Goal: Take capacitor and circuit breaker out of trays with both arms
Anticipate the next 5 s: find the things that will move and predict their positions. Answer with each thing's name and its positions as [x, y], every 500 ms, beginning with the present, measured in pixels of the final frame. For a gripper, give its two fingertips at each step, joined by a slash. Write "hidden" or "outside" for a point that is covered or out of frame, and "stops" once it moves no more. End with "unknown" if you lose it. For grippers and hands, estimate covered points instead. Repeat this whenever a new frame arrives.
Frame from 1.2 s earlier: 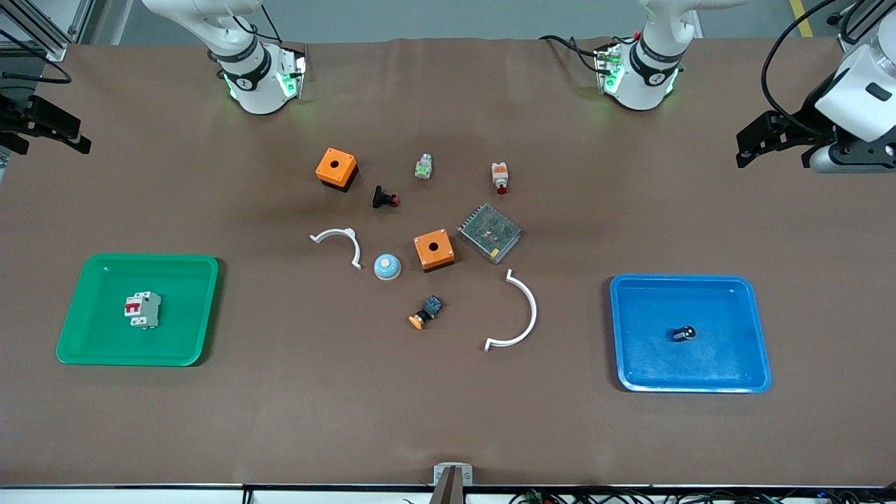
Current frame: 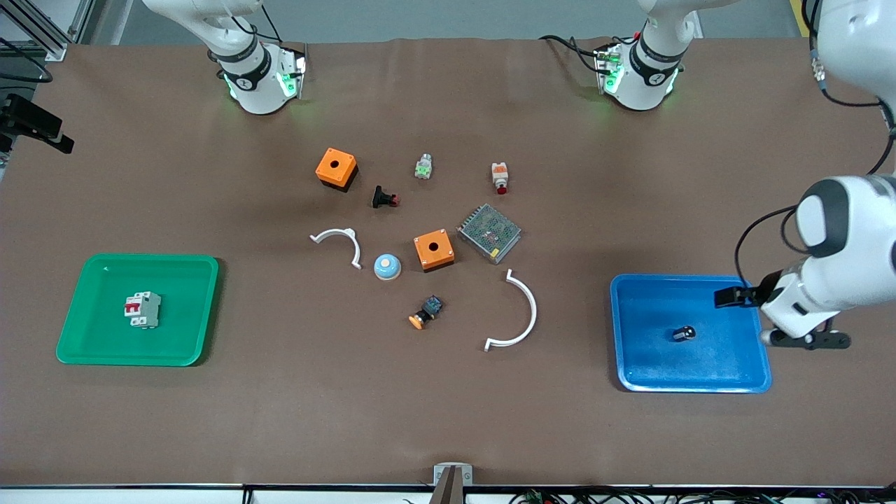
small black capacitor: [683, 333] [683, 333] [683, 333] [683, 333] [683, 332] hidden hidden hidden [483, 277] stops
white and red circuit breaker: [143, 309] [143, 309] [143, 309] [143, 309] [143, 309] [143, 309] [131, 305] [155, 299] [244, 302] [299, 305] [316, 306]
robot's left gripper: [715, 305]/[758, 306] [672, 331]/[699, 333] [672, 334]/[691, 335] [675, 335]/[689, 335] [648, 324]/[663, 324] [545, 292]/[559, 289] [490, 278]/[503, 275] [473, 279]/[489, 275] [476, 297]/[515, 287] [572, 284]/[621, 274] [678, 223]/[737, 213]
robot's right gripper: [13, 148]/[71, 149] [45, 228]/[94, 233] [65, 289]/[107, 291] [99, 303]/[139, 301] [114, 311]/[152, 307] [131, 312]/[158, 310] [133, 310]/[149, 308] [141, 298]/[156, 297] [246, 304]/[262, 306] [292, 304]/[306, 306] [319, 306]/[333, 309]

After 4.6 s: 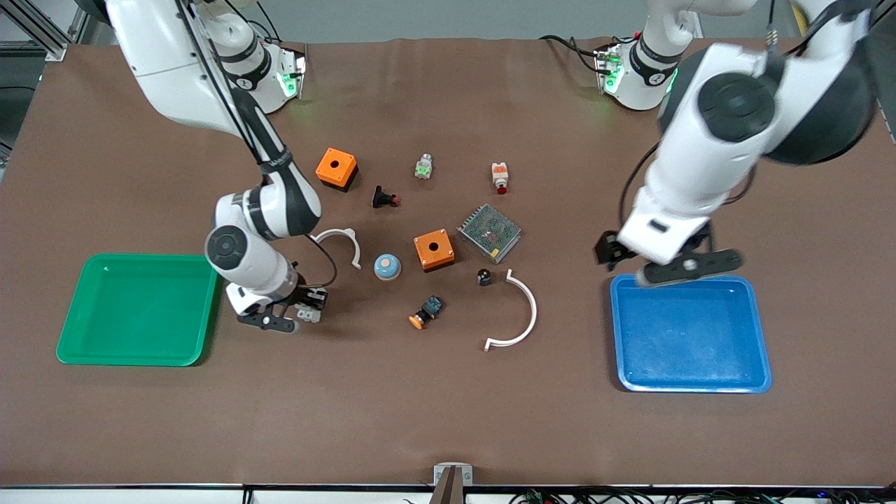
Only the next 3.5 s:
robot's left gripper: [607, 268]/[659, 259] [702, 206]/[763, 196] [779, 160]/[842, 154] [787, 153]/[850, 147] [778, 152]/[840, 148] [770, 152]/[832, 149] stops
robot's right gripper: [304, 303]/[318, 306] [320, 306]/[334, 309] [311, 307]/[340, 313] [268, 312]/[307, 319] [162, 283]/[208, 286] [74, 234]/[124, 237] [55, 220]/[107, 223] [38, 187]/[94, 188]

